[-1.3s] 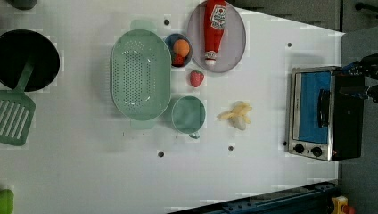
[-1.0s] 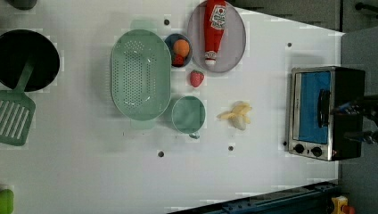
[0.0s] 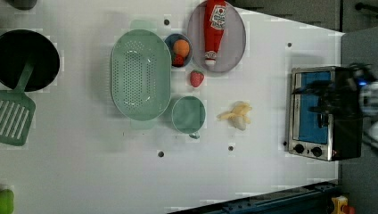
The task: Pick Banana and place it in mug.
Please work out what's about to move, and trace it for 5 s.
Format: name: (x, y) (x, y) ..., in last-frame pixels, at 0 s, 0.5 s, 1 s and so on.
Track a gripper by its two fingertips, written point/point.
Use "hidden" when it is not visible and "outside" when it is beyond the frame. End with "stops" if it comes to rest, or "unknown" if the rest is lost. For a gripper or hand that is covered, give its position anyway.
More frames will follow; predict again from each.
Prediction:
peeled toy banana: (237, 115) (237, 115) (238, 116) (239, 119) (253, 111) (286, 104) (299, 108) (257, 120) (211, 132) (201, 133) (195, 126)
robot gripper: (292, 92)/(308, 109) (257, 108)/(275, 115) (239, 112)/(254, 116) (232, 116)/(241, 118) (246, 108)/(252, 109) (279, 99)/(285, 101) (291, 102)/(297, 104) (249, 114)/(255, 116) (203, 125)/(209, 127) (206, 123)/(212, 126) (253, 109)/(262, 121)

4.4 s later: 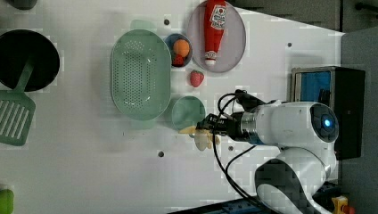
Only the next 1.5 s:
peeled toy banana: (202, 134) (196, 127) (190, 120) (184, 113)
robot gripper: (196, 125)/(201, 127) (244, 112)/(252, 122) (292, 98)/(303, 118) (339, 85)/(354, 113)

